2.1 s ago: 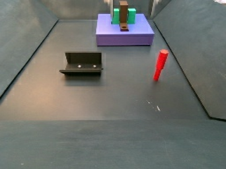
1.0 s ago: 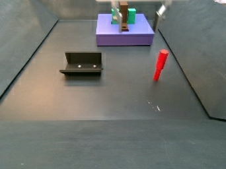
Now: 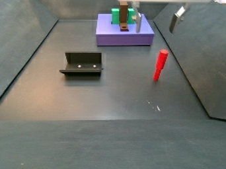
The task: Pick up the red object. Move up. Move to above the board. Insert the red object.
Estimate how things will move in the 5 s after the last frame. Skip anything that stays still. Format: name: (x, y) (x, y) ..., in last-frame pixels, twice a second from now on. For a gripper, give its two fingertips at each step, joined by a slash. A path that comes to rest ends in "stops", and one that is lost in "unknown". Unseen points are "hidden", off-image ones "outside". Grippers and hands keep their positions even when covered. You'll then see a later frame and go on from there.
red peg: (160, 65) (160, 65) (160, 65) (160, 65) (161, 63) (162, 62) (164, 59) (166, 55) (177, 26) hidden hidden
gripper: (138, 31)/(170, 32) (147, 38)/(179, 38) (146, 51)/(176, 50) (148, 59)/(177, 58) (155, 58)/(168, 58) (155, 56)/(168, 56) (157, 57)/(171, 57) (156, 55)/(170, 55) (168, 16)/(185, 16) outside outside

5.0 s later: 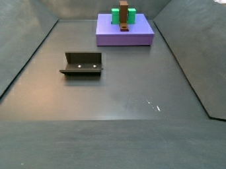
red peg: hidden hidden hidden hidden hidden (126, 3) (127, 8) (126, 10) (122, 11) (121, 11) (122, 13)
gripper: outside outside outside outside outside outside (121, 1)/(131, 0) (120, 3)/(130, 2) (115, 2)/(125, 2) (116, 5)/(126, 4) (115, 6)/(125, 6)

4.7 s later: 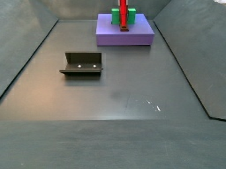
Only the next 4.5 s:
red peg: (123, 11) (121, 13) (122, 13) (124, 13) (126, 13) (125, 13) (124, 12) (124, 14) (124, 15) (123, 20)
gripper: (117, 4)/(127, 4) (115, 7)/(125, 7) (116, 6)/(126, 6) (119, 7)/(128, 6) (120, 7)/(129, 6) (119, 6)/(129, 5) (118, 6)/(128, 5) (118, 8)/(128, 7) (118, 10)/(127, 9) (118, 12)/(127, 11)

